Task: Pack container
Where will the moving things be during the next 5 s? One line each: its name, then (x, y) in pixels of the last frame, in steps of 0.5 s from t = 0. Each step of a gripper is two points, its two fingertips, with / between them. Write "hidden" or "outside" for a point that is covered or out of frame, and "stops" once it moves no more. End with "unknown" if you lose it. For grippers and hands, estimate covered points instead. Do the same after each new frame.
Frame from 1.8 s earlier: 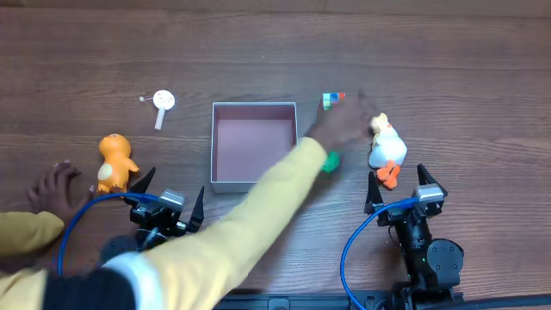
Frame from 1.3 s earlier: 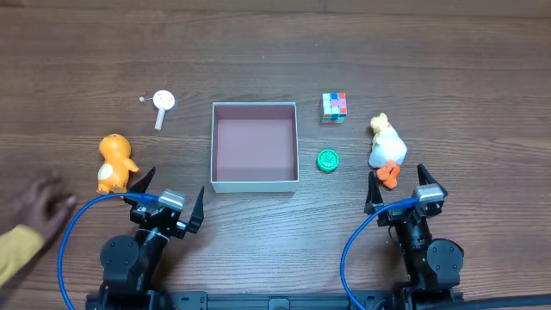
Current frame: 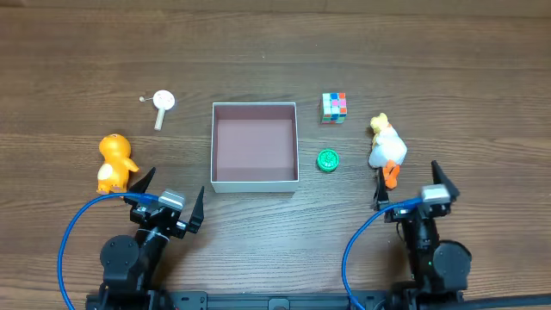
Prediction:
multicolored puzzle cube: (334, 108) (334, 108) (334, 108) (334, 108) (334, 108) (334, 108) (334, 108) (334, 108) (335, 108) (339, 70) (306, 93)
right gripper: (380, 168)/(434, 161) (374, 135)/(411, 137) (368, 103)/(389, 112) (353, 86)/(370, 95) (331, 93)/(357, 95) (323, 100)/(350, 102) (320, 103)/(349, 104) (317, 105)/(348, 106) (322, 106)/(348, 107) (327, 65)/(351, 67) (294, 84)/(318, 86)

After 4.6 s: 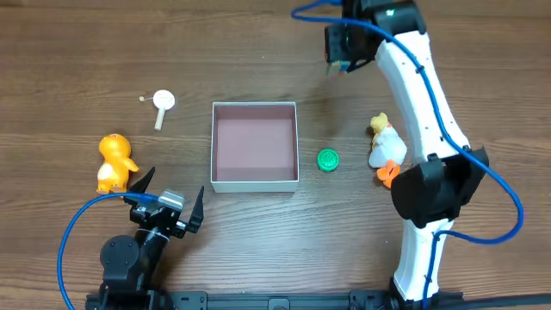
multicolored puzzle cube: (339, 60) (298, 102) (286, 115) (277, 127) (270, 128) (267, 129) (268, 129) (273, 129) (284, 127) stops
right gripper: (328, 55)/(351, 57) (285, 91)/(310, 94) (271, 107)/(298, 109) (262, 119)/(291, 121) (259, 121)/(285, 125) (255, 124)/(278, 128) (250, 130)/(268, 130) (249, 134)/(265, 131) (256, 128)/(272, 127) (283, 98)/(303, 99) (315, 78)/(339, 80)

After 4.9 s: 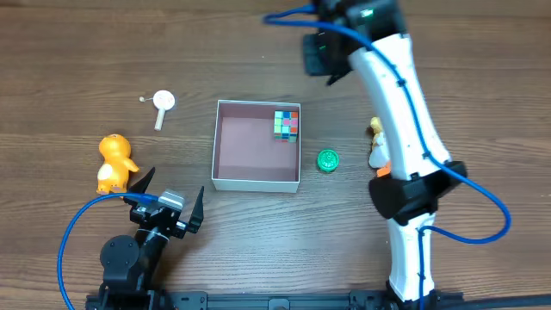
white plush duck: (387, 149) (387, 149) (387, 149) (381, 155) (295, 121) (260, 148) (261, 158) (261, 164) stops
right gripper: (308, 71)/(331, 72) (341, 105)/(369, 108) (373, 140)/(406, 145) (381, 145)/(396, 153) (295, 110)/(311, 127) (252, 140)/(273, 158) (248, 140)/(270, 157) (274, 133)/(300, 143) (318, 132)/(348, 135) (317, 151)/(349, 154) (310, 159)/(344, 161)

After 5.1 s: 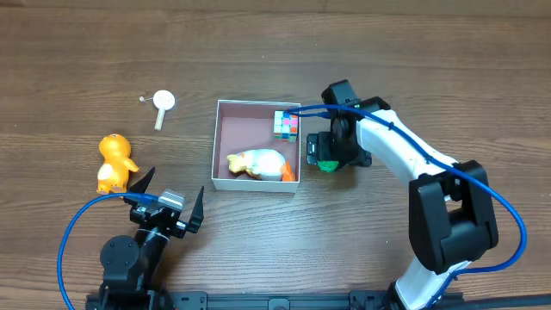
green round toy: (328, 160) (328, 160) (330, 160) (333, 160) (335, 160) (336, 160) (336, 160) (337, 161) hidden hidden (285, 147)
right gripper: (310, 161)/(344, 162) (312, 161)/(345, 162) (313, 161)/(345, 162) (313, 164)/(346, 162) (313, 166)/(346, 163) (316, 167)/(347, 164) (320, 166)/(347, 163) (324, 166)/(347, 163) (318, 139)/(338, 136) (274, 145)/(294, 139) (286, 140)/(309, 135)

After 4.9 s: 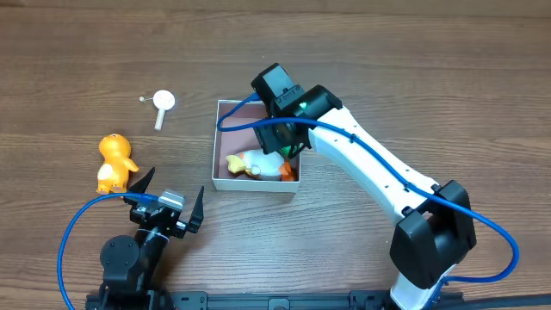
left gripper: (154, 168)/(203, 187) (154, 168)/(203, 187) (154, 168)/(203, 187) (131, 161)/(185, 171) (143, 153)/(180, 170) (156, 145)/(175, 168) (163, 139)/(167, 166) (145, 139)/(151, 165) (127, 140)/(134, 165) (121, 140)/(129, 164) (120, 141)/(131, 163)
right gripper: (270, 151)/(294, 144) (349, 99)/(372, 99) (396, 90)/(419, 96) (396, 82)/(419, 90) stops

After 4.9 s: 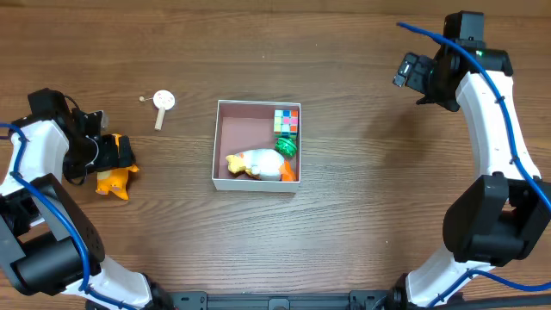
orange toy animal: (116, 164) (116, 162) (143, 118) (218, 95) (256, 101) (252, 113) (249, 122) (249, 123) (249, 123) (249, 123) (248, 128)
left gripper: (123, 140)/(132, 164) (112, 143)/(129, 161) (130, 103)/(151, 121) (206, 86)/(223, 106) (245, 94)/(257, 114) (243, 103)/(251, 121) (241, 106)/(246, 123) (242, 104)/(248, 117) (245, 116)/(250, 123) (246, 111)/(252, 118) (245, 119)/(251, 126)

